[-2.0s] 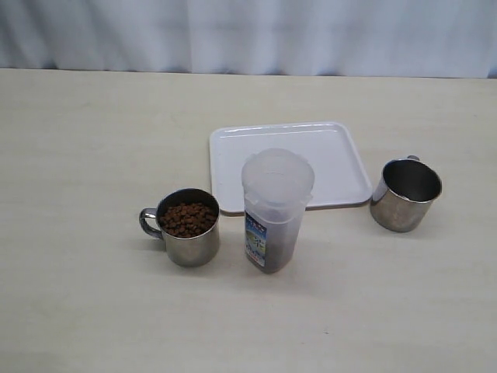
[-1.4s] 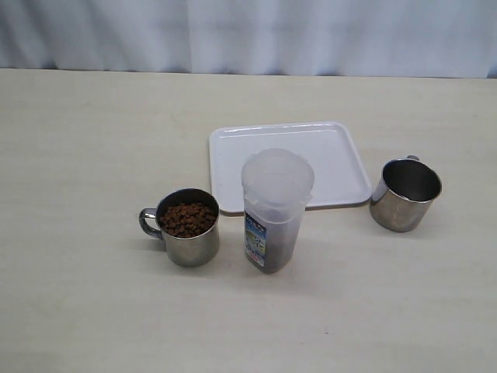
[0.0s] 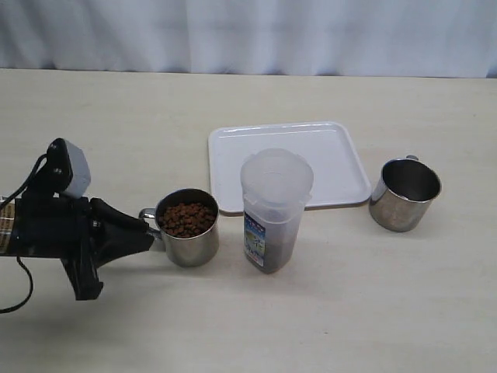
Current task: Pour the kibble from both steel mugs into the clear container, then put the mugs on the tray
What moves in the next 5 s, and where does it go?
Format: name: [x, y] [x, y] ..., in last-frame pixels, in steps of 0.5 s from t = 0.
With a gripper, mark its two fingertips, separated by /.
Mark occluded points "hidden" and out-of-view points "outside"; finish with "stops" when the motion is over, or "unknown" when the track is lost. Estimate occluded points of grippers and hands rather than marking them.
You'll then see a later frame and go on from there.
steel mug: [186, 227] [188, 226] [192, 224] [197, 218] [197, 218] [198, 218] [199, 216] [200, 211] [200, 206] [197, 198] [180, 175]
robot's left gripper: [150, 232]/[153, 241] [148, 212]/[164, 250] [166, 198]/[178, 236] [155, 204]/[164, 240] [167, 191]/[178, 230] [165, 207]/[173, 244] [185, 204]/[194, 243] [190, 189]/[200, 228] [206, 185]/[214, 222] [214, 185]/[221, 220] [192, 165]/[197, 196]

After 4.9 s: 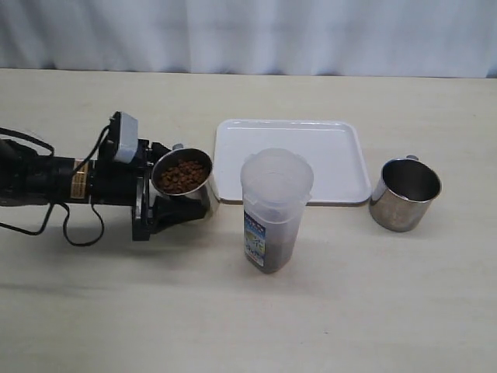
steel mug: [186, 185] [155, 134] [187, 105] [204, 105] [221, 105] [238, 105] [239, 107] [240, 108] [241, 109] [243, 109] [247, 109]
robot's left gripper: [205, 173]/[210, 204] [172, 125]/[184, 151] [185, 90]/[210, 130] [206, 66]/[232, 112] [228, 83]/[247, 133] [238, 82]/[248, 136] [244, 89]/[247, 142] [252, 87]/[252, 141] [253, 82]/[247, 136] [255, 83]/[245, 135] [259, 84]/[241, 134]

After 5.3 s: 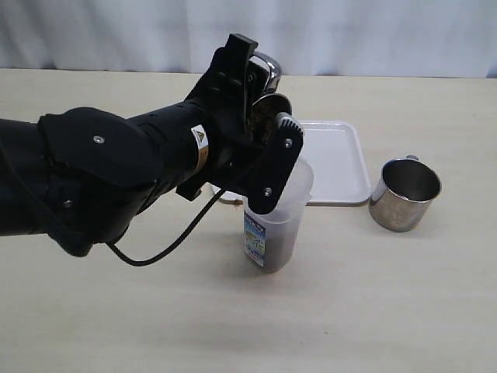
steel mug: [248, 109] [256, 108] [257, 107] [259, 106] [262, 106] [266, 103] [268, 103] [271, 103] [271, 102] [276, 99] [276, 104]
robot's left gripper: [260, 83]/[241, 132] [269, 85]/[249, 133] [275, 83]/[251, 129] [280, 87]/[251, 129] [285, 90]/[254, 132] [292, 84]/[258, 124] [294, 87]/[257, 123] [298, 89]/[257, 122] [298, 89]/[256, 119] [306, 86]/[259, 114] [307, 86]/[257, 109]

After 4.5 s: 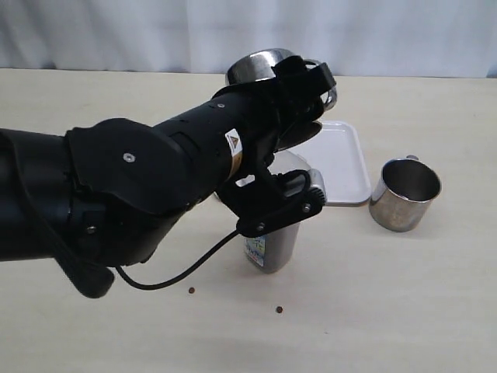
steel mug: [276, 99] [276, 104] [278, 108] [280, 117] [281, 105] [268, 75] [248, 92] [239, 110] [247, 129] [254, 145] [256, 145]
robot's left gripper: [306, 86]/[259, 114] [307, 86]/[257, 109] [317, 104]/[263, 122] [320, 113]/[265, 129] [302, 95]/[252, 122] outside/[256, 54] [230, 51]/[243, 81] [266, 121]/[276, 146] [262, 132]/[276, 159] [203, 72]/[219, 92] outside

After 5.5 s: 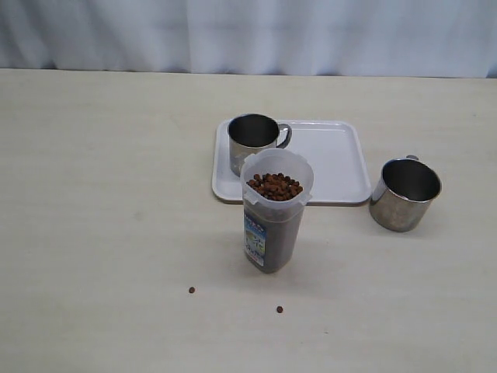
steel mug: [405, 194] [405, 194] [405, 194] [405, 194] [405, 194] [405, 194] [405, 194] [405, 194] [413, 187] [377, 160] [341, 161]
robot's right gripper: outside outside outside outside outside outside [458, 196]/outside [396, 198]/[444, 192] [386, 183]/[426, 178] [358, 125]/[396, 113] [321, 152]/[355, 133]

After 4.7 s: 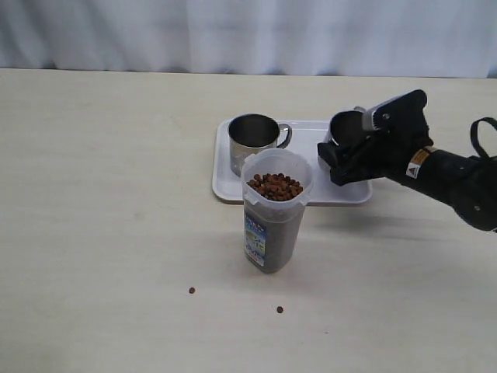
steel mug: [350, 145] [341, 161] stops
robot's right gripper: [326, 143]/[357, 127] [349, 143]/[390, 127] outside outside outside outside outside outside stops

